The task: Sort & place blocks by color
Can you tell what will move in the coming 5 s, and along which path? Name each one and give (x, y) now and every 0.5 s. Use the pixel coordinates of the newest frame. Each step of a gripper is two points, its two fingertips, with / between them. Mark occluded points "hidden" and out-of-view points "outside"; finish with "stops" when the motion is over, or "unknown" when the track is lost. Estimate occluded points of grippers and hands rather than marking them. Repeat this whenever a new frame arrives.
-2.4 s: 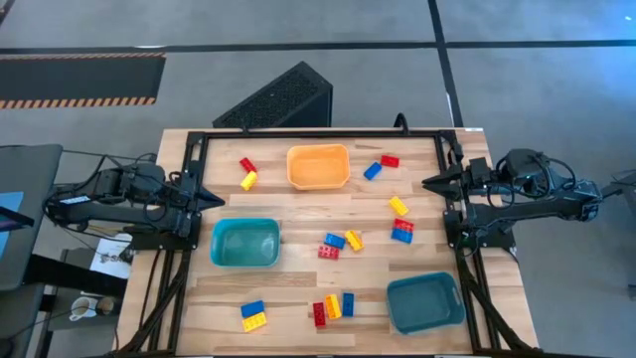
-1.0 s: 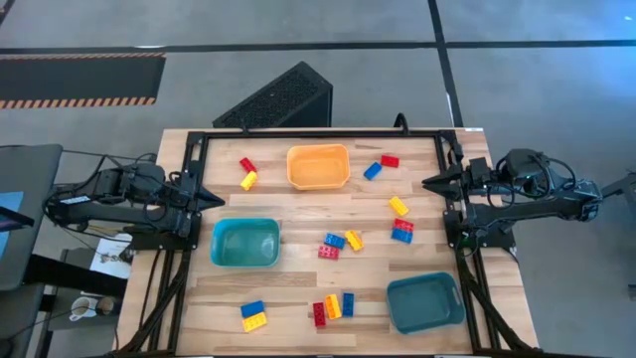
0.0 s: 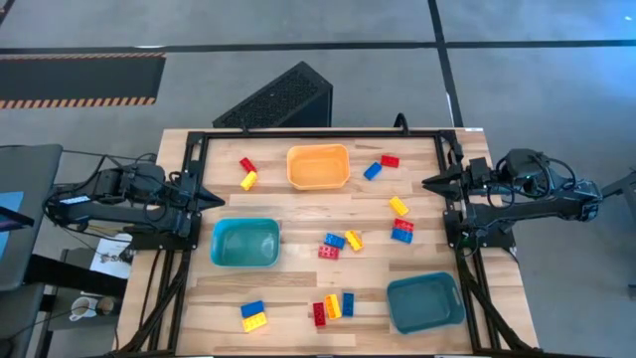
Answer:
robot's left gripper: (226, 203)/(226, 203) (227, 199)/(227, 199) (228, 198)/(228, 198) (229, 184)/(229, 184) (230, 146)/(235, 156) (242, 140)/(248, 149) (239, 134)/(243, 138) (240, 144)/(246, 149) (244, 153)/(255, 164) (242, 171)/(252, 183) (244, 172)/(253, 182)

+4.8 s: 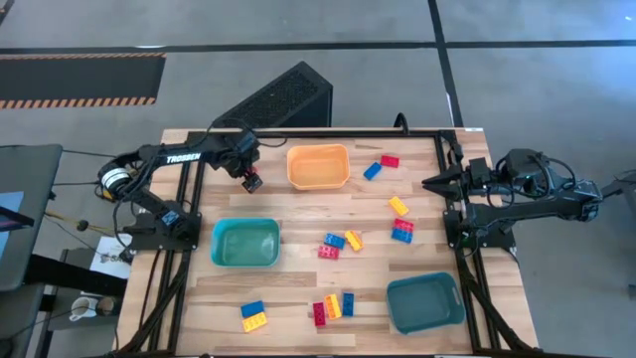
yellow block: hidden hidden hidden (285, 155) (309, 169) (322, 172) (332, 170) stops
robot's left gripper: (244, 171)/(253, 182) (247, 176)/(254, 183) (252, 175)/(253, 178) (288, 159)/(289, 162) (308, 171)/(309, 174) (308, 154)/(313, 166) (280, 175)/(280, 187) (266, 180)/(267, 191) (273, 184)/(273, 194) (277, 185)/(278, 195) (275, 178)/(275, 188)

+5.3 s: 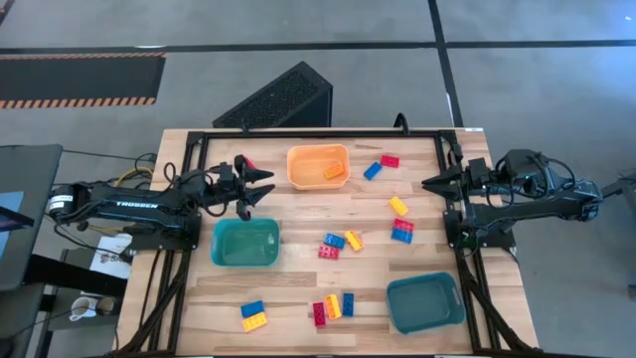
red block: (390, 161) (390, 161) (390, 161) (390, 161) (390, 161) (390, 161) (390, 161) (390, 161) (389, 161) (387, 164) (392, 191)
robot's right gripper: (421, 188)/(420, 183) (420, 190)/(419, 185) (421, 183)/(421, 178) (411, 171)/(411, 166) (393, 169)/(396, 166) (387, 180)/(398, 171) (383, 168)/(395, 156) (390, 166)/(400, 154) (385, 168)/(393, 155) (393, 174)/(396, 170) (385, 196)/(388, 190)

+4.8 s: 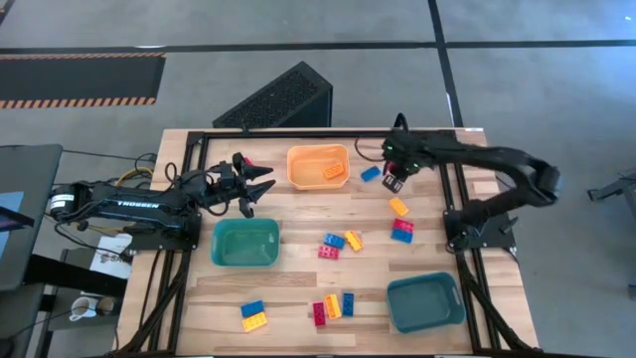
red block: (391, 166) (393, 227) (396, 266) (397, 289) (428, 306) (438, 311) stops
robot's right gripper: (392, 175)/(395, 170) (390, 237)/(391, 231) (408, 292)/(408, 282) (401, 299)/(403, 287) (401, 299)/(404, 287) (368, 251)/(371, 243) (350, 224)/(353, 218) (378, 199)/(383, 195) (379, 196)/(383, 192) (376, 176)/(381, 172) (367, 167)/(383, 157)

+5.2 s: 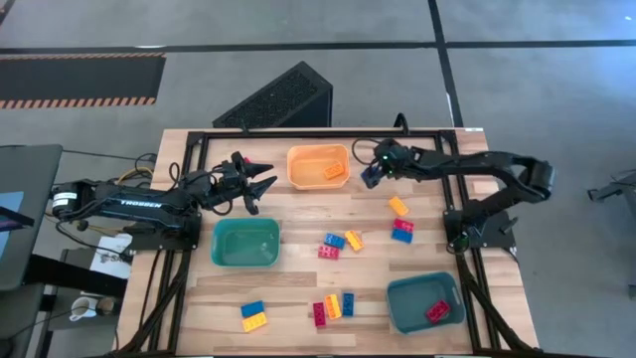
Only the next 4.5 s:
blue block: (370, 173) (370, 173) (369, 173) (355, 176) (324, 192) (296, 212) (277, 225) (266, 233) (268, 237) (250, 252)
robot's right gripper: (364, 171)/(381, 160) (359, 174)/(377, 162) (362, 179)/(378, 169) (351, 179)/(365, 169) (312, 205)/(318, 188) (289, 222)/(293, 204) (266, 242)/(269, 222) (260, 244)/(263, 223) (260, 246)/(264, 222) (266, 244)/(271, 220)

